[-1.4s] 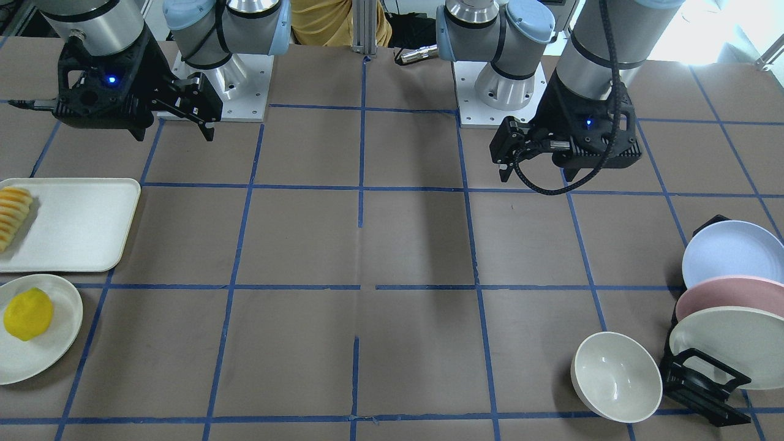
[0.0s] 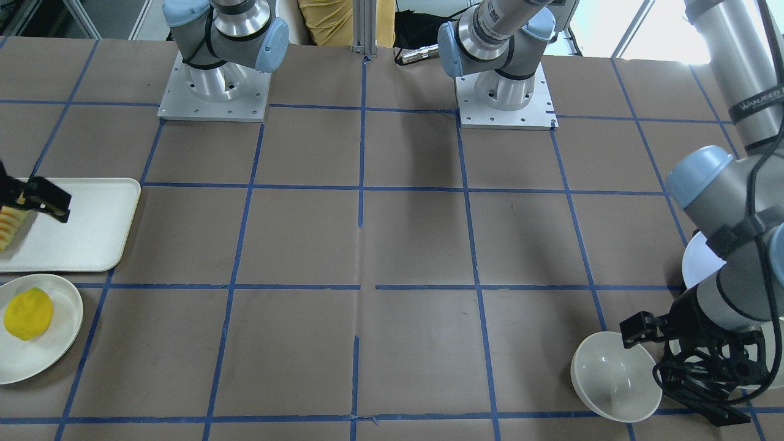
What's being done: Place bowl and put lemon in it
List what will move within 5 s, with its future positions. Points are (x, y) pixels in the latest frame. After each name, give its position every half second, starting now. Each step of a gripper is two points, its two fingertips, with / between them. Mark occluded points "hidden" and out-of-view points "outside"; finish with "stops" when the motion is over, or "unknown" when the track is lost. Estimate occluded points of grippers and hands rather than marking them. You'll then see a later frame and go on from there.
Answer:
white bowl: (616, 376) (616, 376) (616, 376) (616, 376) (603, 370) (586, 363) (524, 348) (464, 325) (406, 297) (360, 276) (363, 276)
yellow lemon: (28, 314) (28, 314) (28, 314) (28, 314) (23, 302) (18, 290) (37, 263) (78, 247) (129, 236) (180, 227) (225, 225)
robot's left gripper: (679, 345)/(627, 342) (670, 373)/(621, 367) (664, 370)/(618, 366) (648, 372)/(622, 371) (636, 374)/(636, 374) (621, 366)/(621, 366) (548, 349)/(548, 349) (420, 313)/(420, 313) (398, 287)/(398, 287) (396, 274)/(396, 274) (422, 281)/(390, 283)
robot's right gripper: (66, 215)/(2, 211) (38, 280)/outside (42, 309)/outside (58, 317)/(4, 318) (55, 316)/(15, 317) (38, 294)/(0, 295) (61, 261)/(22, 262) (114, 239)/(76, 241) (160, 228)/(121, 231) (225, 221)/(187, 223) (247, 220)/(209, 221)

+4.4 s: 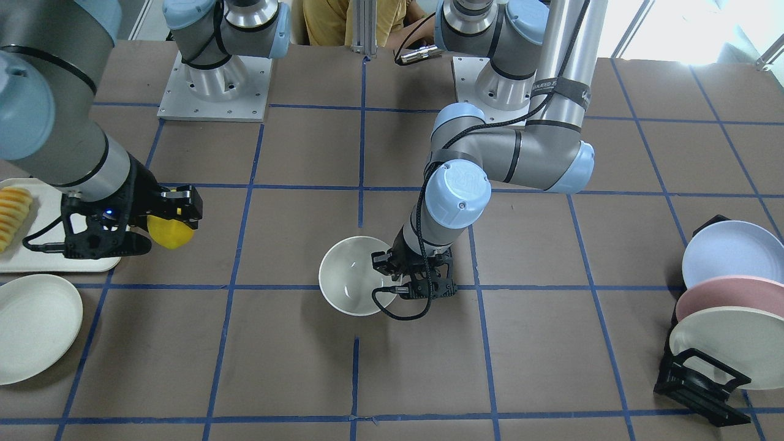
yellow lemon: (170, 228) (217, 224) (254, 232) (297, 246) (346, 265) (366, 277) stops
robot's left gripper: (395, 274)/(395, 274) (412, 282)/(390, 283) (481, 245)/(427, 244) (560, 195)/(500, 193) (565, 176)/(505, 175) (557, 173)/(498, 171) (555, 175)/(496, 174) (554, 164)/(494, 161) (547, 161)/(487, 157) (547, 160)/(488, 156) (556, 157)/(496, 155)
robot's right gripper: (213, 222)/(174, 224) (245, 220)/(207, 221) (267, 225)/(230, 226) (332, 250)/(297, 250) (376, 267)/(344, 266) (384, 275)/(353, 274) (381, 280)/(351, 278) (381, 279)/(348, 275) (368, 261)/(319, 255) (301, 206)/(245, 198) (239, 152)/(181, 141)

